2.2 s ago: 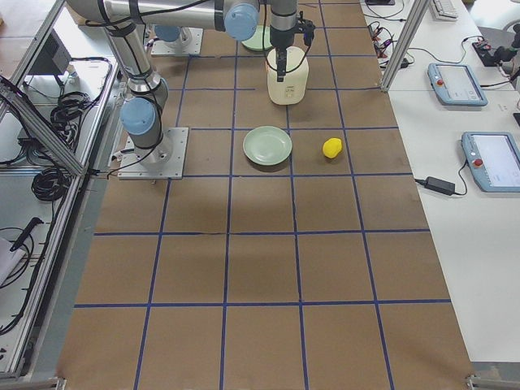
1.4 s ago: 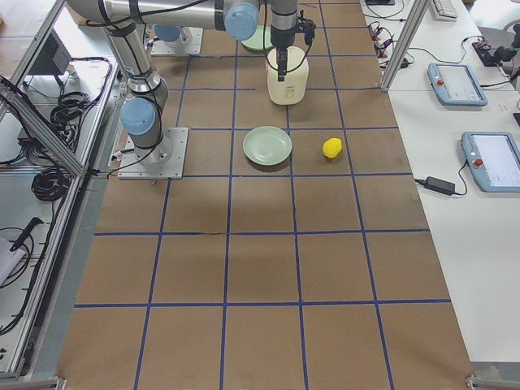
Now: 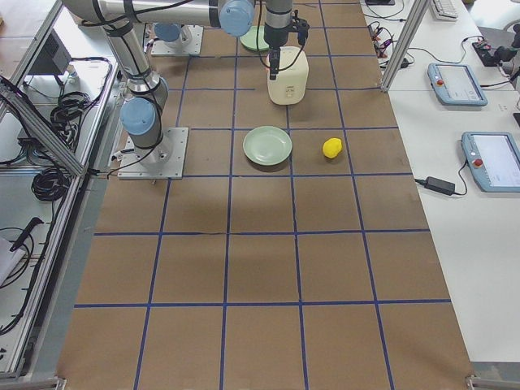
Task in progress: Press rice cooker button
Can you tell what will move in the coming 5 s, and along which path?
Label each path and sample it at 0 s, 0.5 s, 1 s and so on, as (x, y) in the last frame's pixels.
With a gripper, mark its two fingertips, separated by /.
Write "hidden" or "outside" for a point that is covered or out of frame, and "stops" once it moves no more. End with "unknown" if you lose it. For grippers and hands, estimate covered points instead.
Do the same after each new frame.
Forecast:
black robot gripper: (272, 80)/(272, 77) (274, 69)/(274, 67) (276, 59)/(276, 57) (279, 62)/(279, 59) (282, 64)/(282, 61) (284, 65)/(284, 62) (285, 64)/(285, 61) (285, 63)/(285, 60) (285, 64)/(285, 61) stops

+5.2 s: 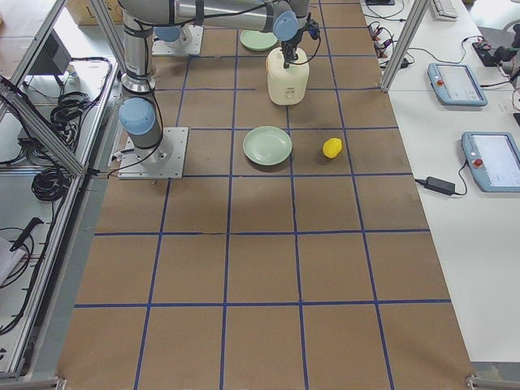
cream rice cooker: (288, 76) (287, 76) (286, 77) (286, 77) (286, 77) (287, 76) (286, 73) (286, 68) stops
black robot gripper: (286, 68)/(286, 66) (287, 69)/(287, 66) (288, 69)/(288, 66) (288, 69)/(288, 67) (289, 67)/(289, 65) (290, 66)/(290, 63) (295, 63)/(295, 61) (302, 60)/(302, 58) (307, 59)/(307, 56) (307, 64)/(307, 62) (306, 70)/(306, 67)

